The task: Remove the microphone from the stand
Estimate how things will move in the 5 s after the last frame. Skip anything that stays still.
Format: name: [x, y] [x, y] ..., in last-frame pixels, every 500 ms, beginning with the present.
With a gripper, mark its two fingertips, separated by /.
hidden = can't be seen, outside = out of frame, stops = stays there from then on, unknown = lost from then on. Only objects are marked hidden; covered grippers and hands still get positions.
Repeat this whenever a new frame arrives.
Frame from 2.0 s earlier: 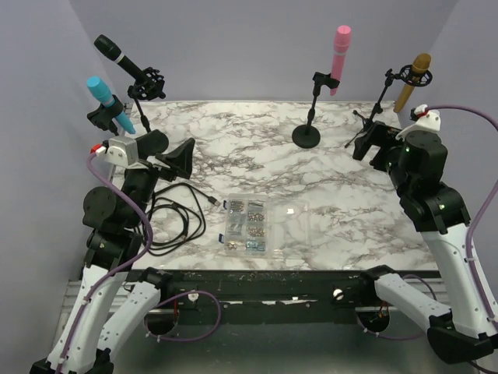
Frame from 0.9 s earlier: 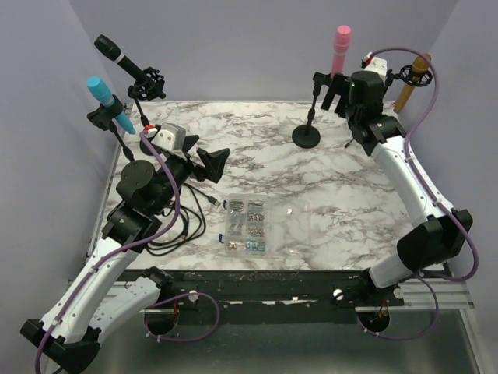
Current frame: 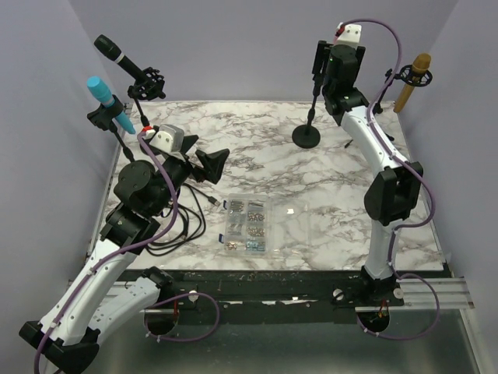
pink microphone: [339, 60] [339, 60] [333, 61] [311, 68] [293, 78] [288, 80] [289, 81] [293, 75] [303, 53] [332, 136] [347, 188]
black round-base microphone stand: [312, 114] [312, 114] [309, 115] [299, 120] [285, 131] [270, 140] stops
robot's left gripper: [199, 136]/[228, 149] [202, 137]/[231, 149] [206, 137]/[235, 152] [210, 137]/[237, 151] [215, 139]/[242, 152] [232, 124]/[257, 135] [252, 119]/[275, 129] [260, 113]/[275, 121] [261, 115]/[269, 119] [258, 105]/[281, 116] [241, 120]/[265, 128]
robot's right gripper: [324, 57]/[349, 60] [332, 60]/[349, 63] [329, 60]/[340, 60] [298, 68]/[310, 68] [286, 76]/[297, 76] [275, 81]/[286, 82] [273, 88]/[283, 89] [273, 88]/[283, 89] [289, 50]/[301, 52] [327, 138]/[339, 140] [343, 186]/[352, 192]

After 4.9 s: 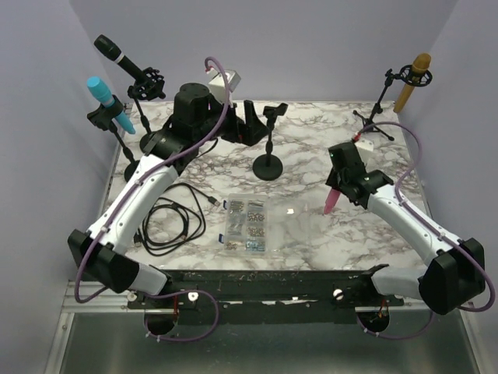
pink microphone: [342, 185] [367, 199] [380, 206] [380, 201] [378, 198] [378, 195] stops
robot's left gripper: [245, 122]/[269, 130] [230, 142]/[254, 152] [227, 138]/[252, 150] [228, 139]/[252, 150] [227, 139]/[252, 150] [227, 138]/[251, 150] [227, 138]/[252, 150] [228, 138]/[252, 150] [231, 140]/[255, 151] stops
robot's right gripper: [335, 178]/[345, 182] [362, 192]/[367, 202] [373, 201]/[374, 211] [374, 198]/[374, 208] [376, 194]/[376, 209] [377, 185]/[379, 209] [380, 174]/[386, 200] [352, 164]/[367, 184] [294, 132]/[305, 146] [275, 105]/[282, 117] [270, 110]/[277, 120]

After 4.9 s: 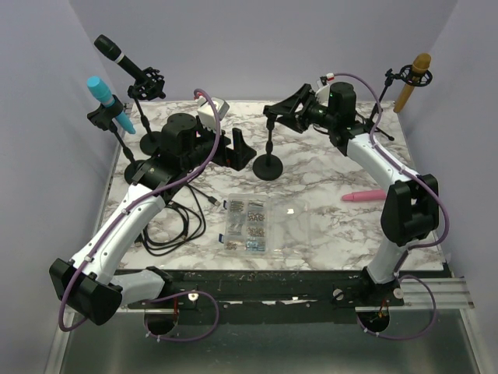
black round-base microphone stand: [269, 144] [269, 146] [268, 152] [268, 152] [266, 151] [247, 156] [231, 163] stops
robot's left gripper: [232, 141]/[256, 152] [232, 141]/[256, 152] [231, 141]/[254, 150] [230, 141]/[254, 150] [230, 141]/[254, 150] [228, 140]/[252, 149] stops
robot's right gripper: [270, 110]/[276, 120] [269, 115]/[276, 124] [269, 127]/[279, 136] [268, 128]/[282, 139] [266, 131]/[269, 136] [244, 137]/[246, 141] [226, 143]/[229, 148] [229, 139]/[239, 150] [299, 110]/[316, 122] [355, 88]/[381, 101] [369, 97]/[392, 106]

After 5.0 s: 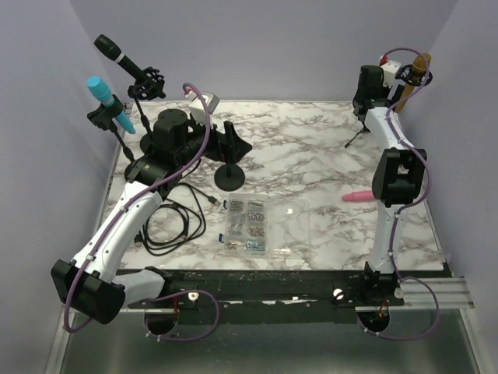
gold microphone: [412, 82] [410, 82] [397, 84] [322, 91] [285, 99] [282, 106] [285, 112] [288, 113] [305, 122] [294, 118] [293, 118]
black tripod stand with shock mount: [383, 106] [380, 105] [371, 109] [307, 120] [272, 130] [272, 136] [278, 142] [280, 143] [288, 150] [283, 148] [282, 147]
robot's right gripper: [369, 97]/[392, 106] [374, 88]/[387, 95] [370, 97]/[372, 98] [296, 114]/[298, 114] [258, 125]/[261, 125] [266, 132]/[269, 132] [274, 139]/[277, 140] [274, 142]/[282, 143] [269, 151]/[293, 153] [261, 145]/[289, 144] [275, 171]/[291, 170]

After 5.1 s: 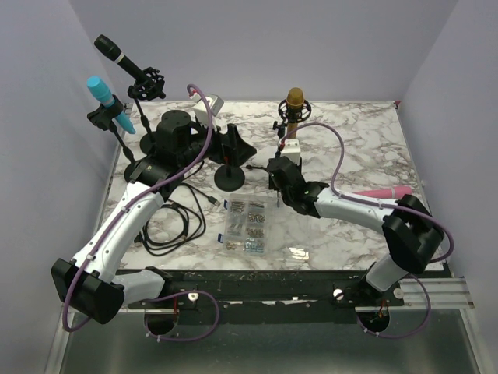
gold microphone: [293, 118] [294, 114] [294, 109] [295, 109] [295, 109] [295, 109] [295, 109] [302, 111] [337, 122] [373, 133] [353, 190]
robot's left gripper: [234, 141]/[256, 150] [234, 141]/[256, 150] [234, 141]/[256, 150] [234, 141]/[256, 150] [233, 141]/[256, 149] [233, 141]/[255, 149] [233, 140]/[255, 149] [233, 140]/[255, 149] [233, 140]/[255, 149] [236, 142]/[258, 152] [246, 148]/[267, 159]
robot's right gripper: [274, 174]/[288, 173] [276, 182]/[281, 182] [278, 173]/[281, 173] [271, 166]/[292, 165] [290, 144]/[316, 145] [291, 85]/[319, 88] [282, 90]/[308, 91] [288, 81]/[305, 81] [320, 28]/[341, 32] [373, 117]/[391, 125] [353, 173]/[368, 183]

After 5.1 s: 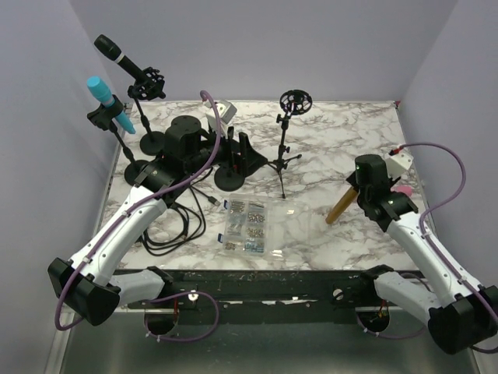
gold microphone: [349, 198] [365, 224] [373, 219] [380, 216] stops
robot's right gripper: [359, 173]/[372, 183] [378, 207]/[385, 221] [396, 206]/[398, 221] [405, 206]/[405, 221] [409, 202]/[410, 228] [421, 184]/[426, 211] [386, 163]/[396, 185] [313, 158]/[330, 174] [288, 152]/[306, 165] [293, 133]/[301, 146] [289, 146]/[290, 155]

